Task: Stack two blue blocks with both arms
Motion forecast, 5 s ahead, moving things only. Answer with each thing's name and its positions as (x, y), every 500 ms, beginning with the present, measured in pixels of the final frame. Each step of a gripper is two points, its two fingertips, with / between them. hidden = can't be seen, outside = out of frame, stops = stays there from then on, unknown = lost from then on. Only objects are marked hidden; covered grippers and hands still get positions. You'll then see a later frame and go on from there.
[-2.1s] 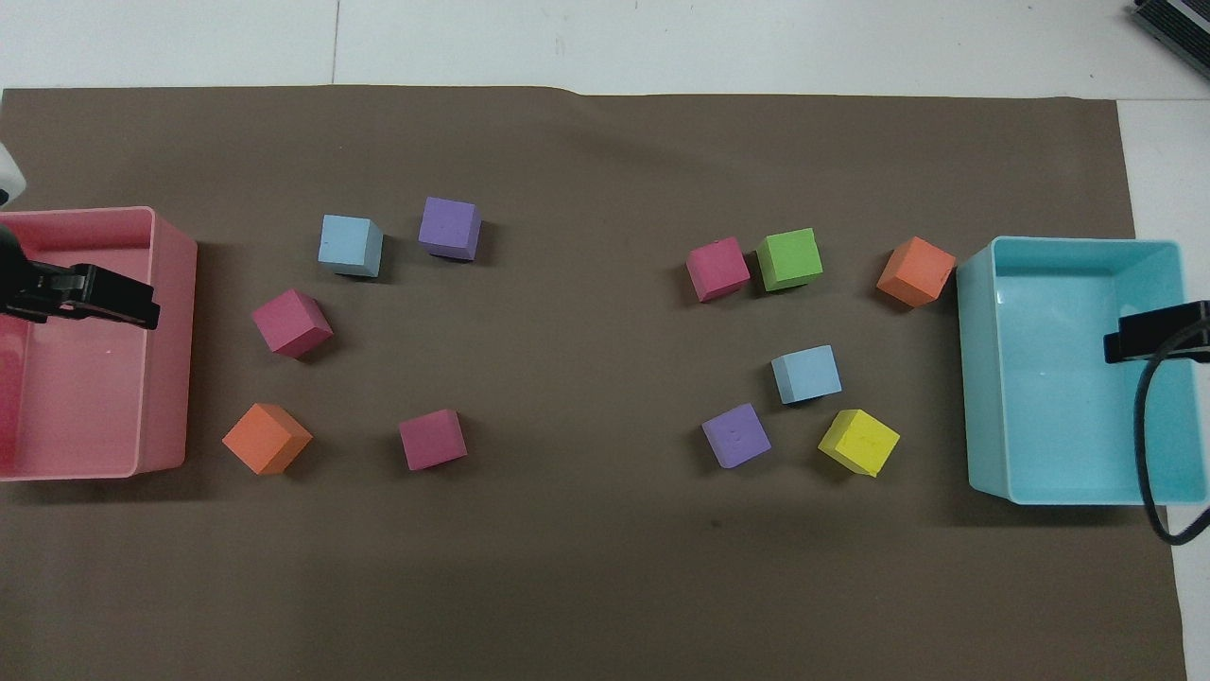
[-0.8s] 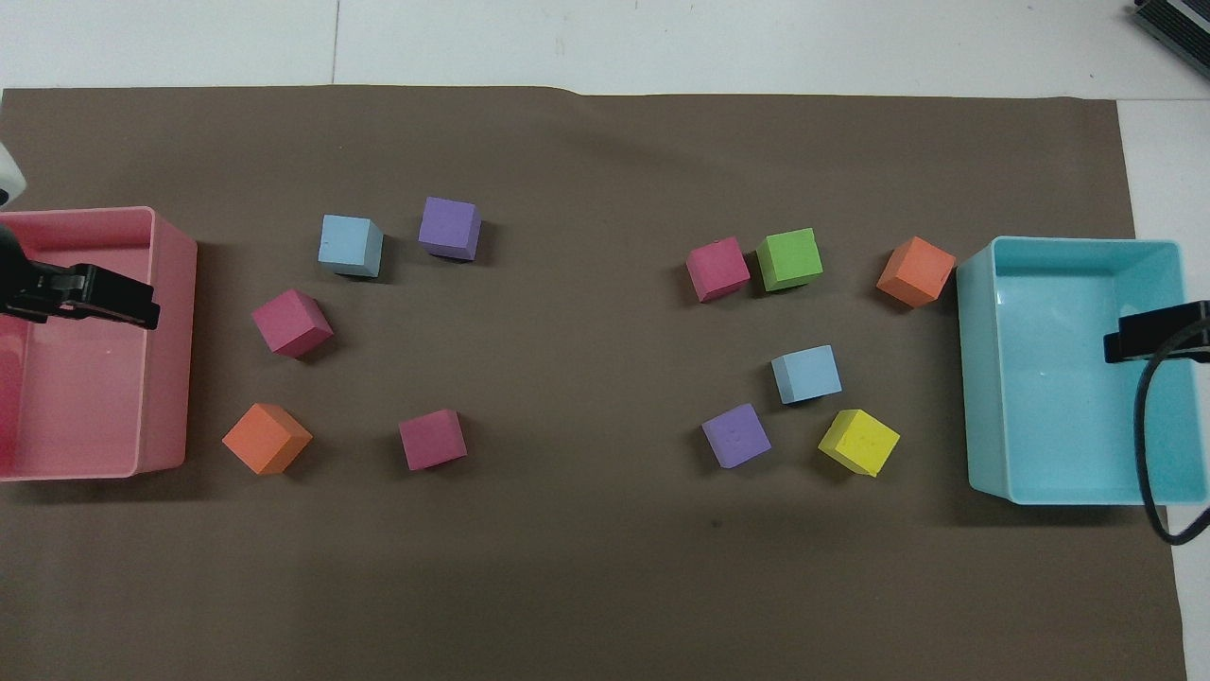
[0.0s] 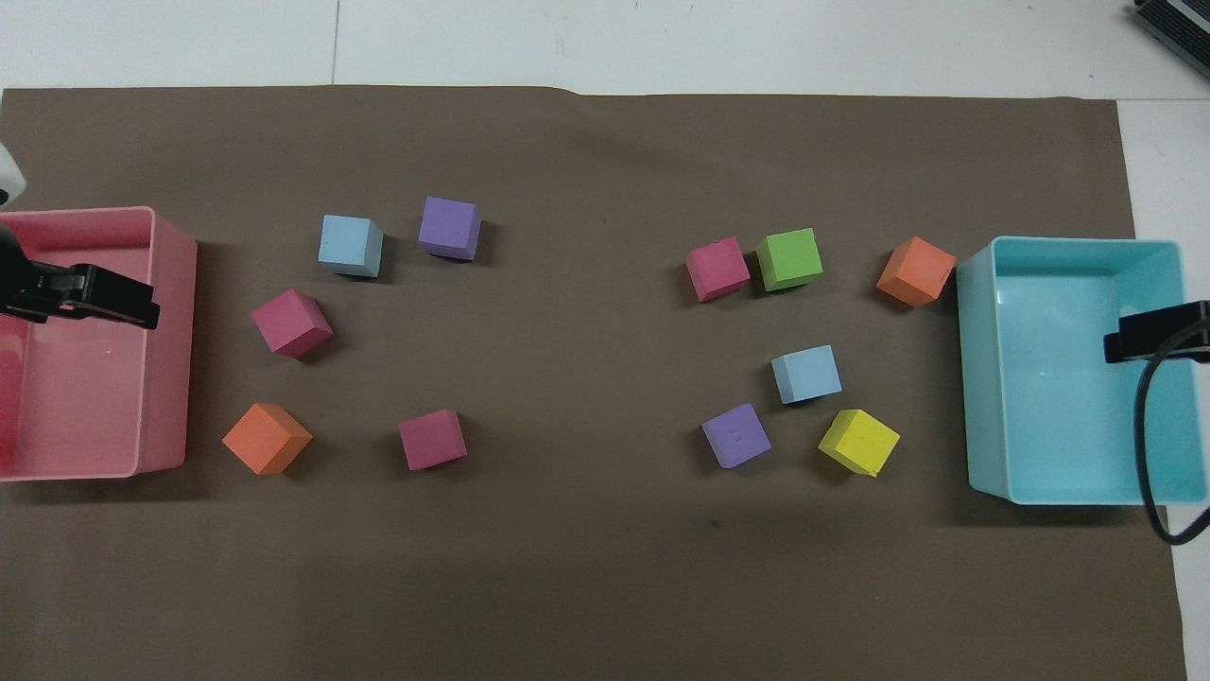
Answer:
robot's right gripper: outside/(1106, 345) outside/(1106, 345) outside/(1106, 345) outside/(1106, 345) outside/(1106, 345) outside/(1106, 345) outside/(1109, 345) (1191, 348)/(1080, 346) (985, 321)/(897, 333) (882, 341)/(809, 357) (850, 354)/(784, 371)

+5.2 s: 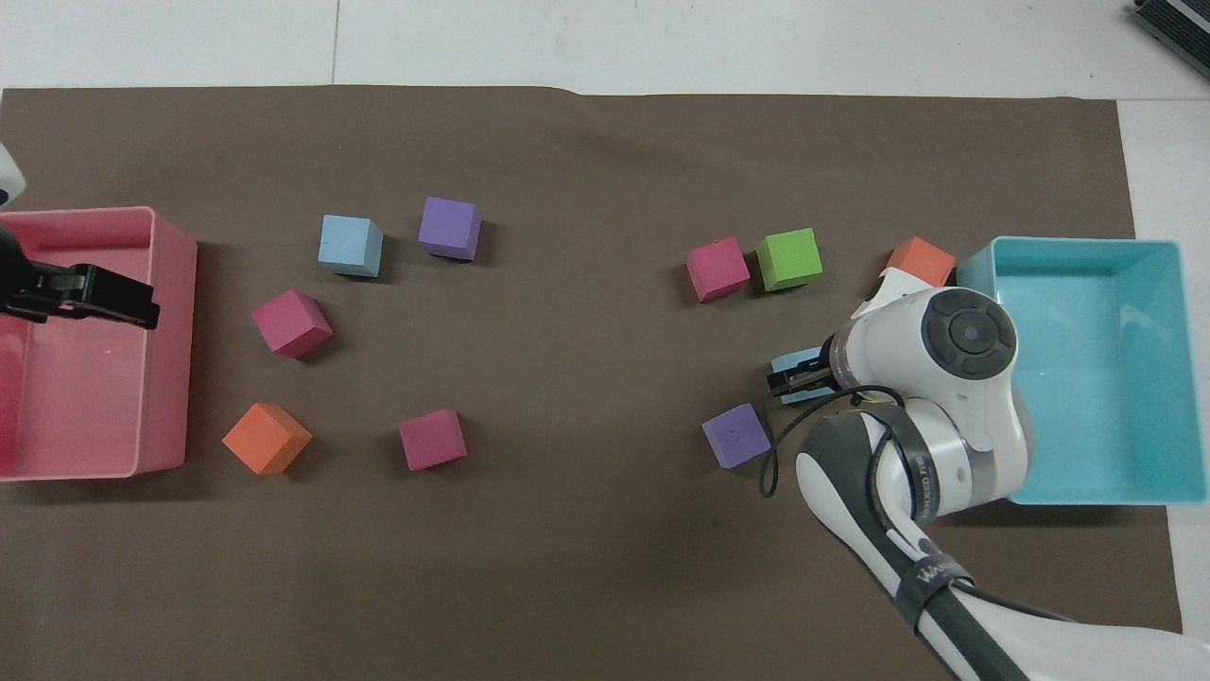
light blue block: (805, 375) (806, 374) (809, 366) (823, 336) (828, 323) hidden hidden hidden hidden hidden (563, 354)
robot's left gripper: (140, 313)/(35, 309) (140, 313)/(35, 309) (140, 313)/(35, 309) (140, 313)/(35, 309) (140, 313)/(35, 309) (140, 313)/(35, 309) (140, 313)/(35, 309) (140, 313)/(35, 309) (140, 313)/(34, 308) (137, 294)/(30, 290) (156, 281)/(52, 277)
robot's right gripper: (844, 356)/(780, 374) (837, 377)/(777, 397) (825, 382)/(787, 394) (838, 353)/(799, 359) (786, 332)/(744, 334) (652, 336)/(612, 336) (583, 359)/(545, 361) (583, 367)/(547, 369) (588, 372)/(538, 377) (606, 337)/(535, 342) (705, 302)/(622, 300)

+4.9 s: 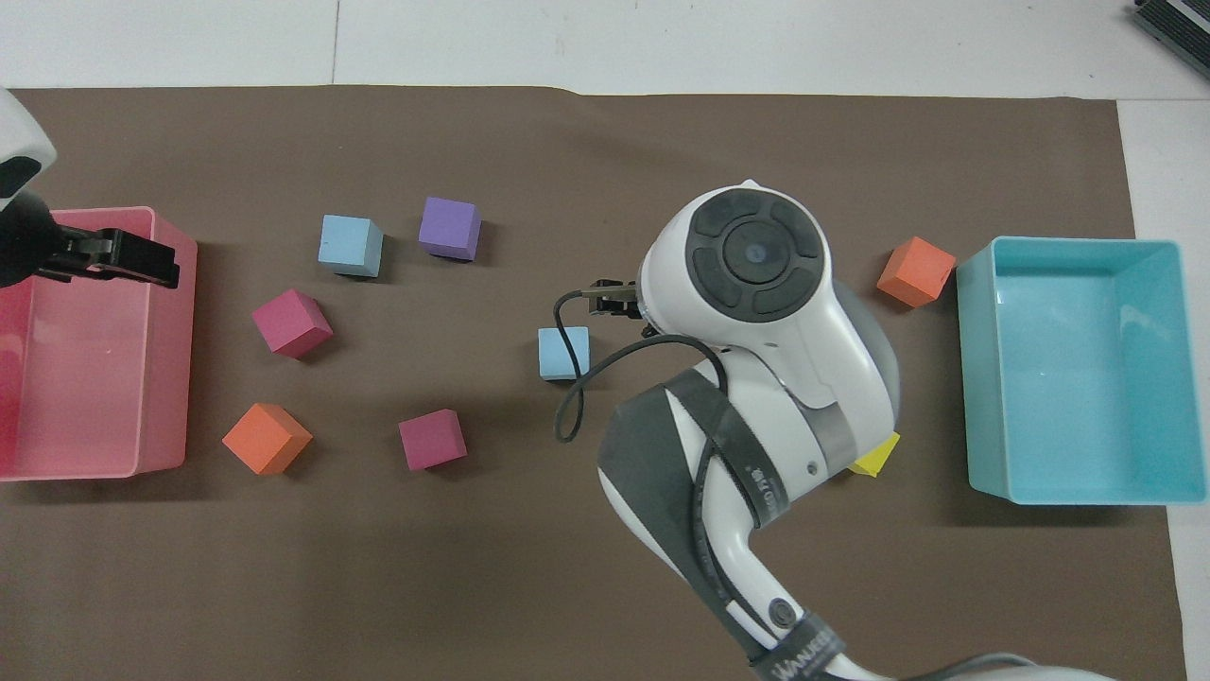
light blue block: (350, 246) (350, 246) (350, 246) (350, 246) (350, 246) (350, 246) (350, 246) (353, 246) (347, 237) (366, 246) (455, 277)
robot's left gripper: (149, 288)/(45, 284) (218, 239)/(125, 232) (321, 222)/(241, 215) (344, 225)/(271, 219) (369, 233)/(299, 227) (384, 244)/(317, 236) (384, 251)/(318, 244) (382, 250)/(320, 244) (365, 238)/(323, 234) (387, 247)/(341, 245) (515, 293)/(470, 294)
robot's right gripper: (688, 305)/(607, 304) (773, 304)/(684, 297) (773, 296)/(696, 289) (712, 300)/(653, 287) (660, 320)/(623, 305) (629, 335)/(628, 334) (620, 338)/(620, 338) stops

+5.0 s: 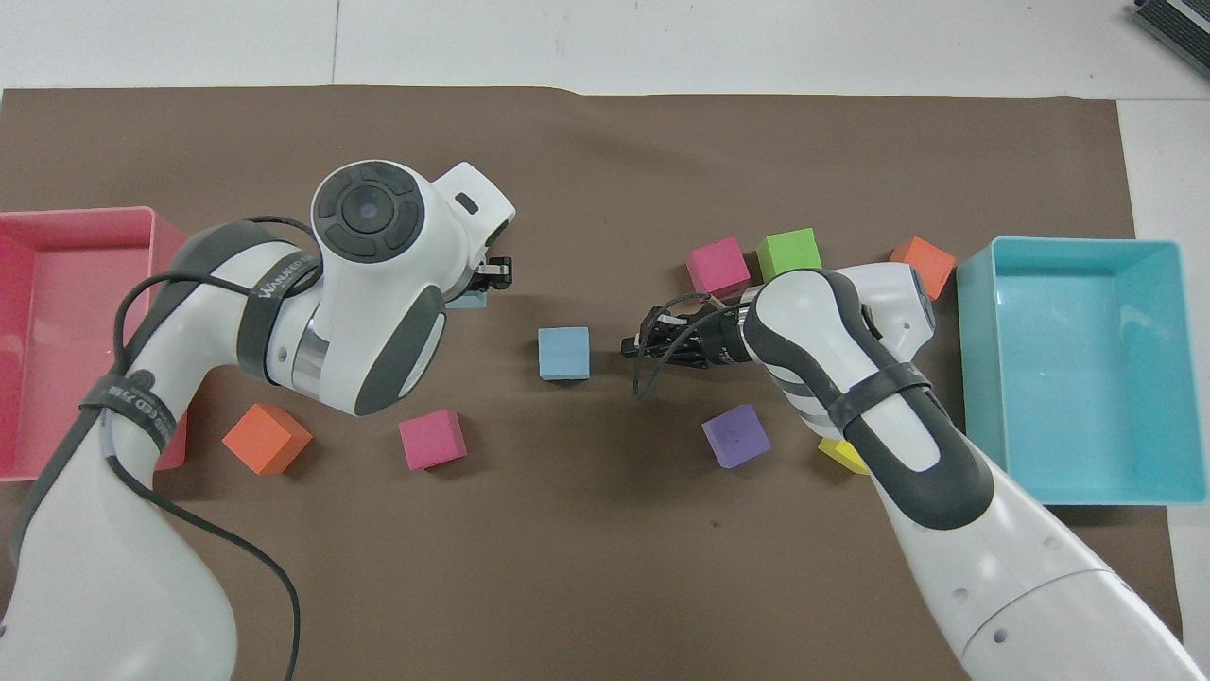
light blue block: (458, 278) hidden hidden hidden hidden hidden hidden hidden hidden (560, 344) (560, 344)
robot's left gripper: (517, 294)/(472, 295) (579, 343)/(536, 345) (580, 350)/(537, 351) (578, 342)/(535, 344) (578, 342)/(535, 344) (577, 345)/(534, 347) (578, 344)/(535, 346) (592, 343)/(522, 346) (592, 337)/(521, 341) (516, 325)/(433, 330) (360, 344)/(273, 339)
robot's right gripper: (622, 345)/(622, 345) (622, 345)/(622, 345) (622, 345)/(622, 345) (622, 345)/(622, 345) (622, 345)/(622, 345) (622, 346)/(622, 345) (622, 346)/(622, 345) (622, 346)/(622, 345) (622, 346)/(622, 345) (641, 336)/(641, 336) (727, 315)/(699, 310)

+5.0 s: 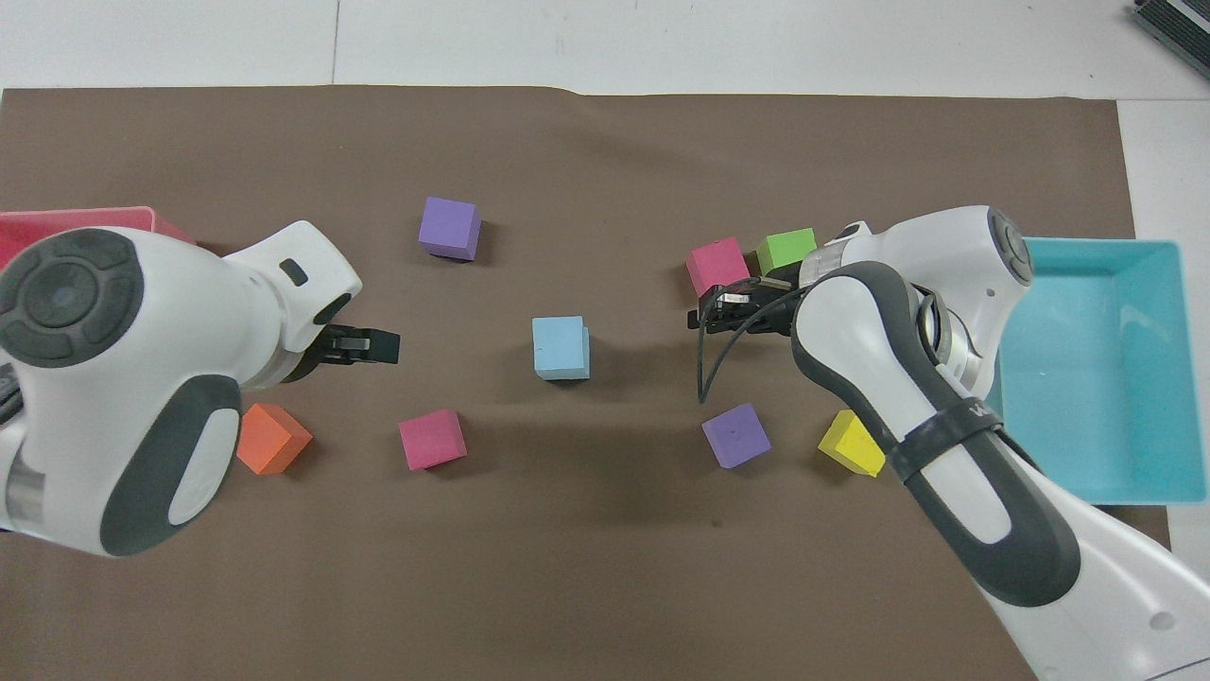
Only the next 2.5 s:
robot's left gripper: (357, 344)/(269, 339) (212, 311)/(115, 304) (100, 295)/outside (101, 306)/outside (110, 313)/(2, 306) (114, 321)/(7, 314)
robot's right gripper: (729, 315)/(700, 310) (845, 294)/(781, 286) (964, 311)/(890, 299) (1103, 325)/(1015, 310) (1208, 329)/(1103, 323) outside/(1130, 331)

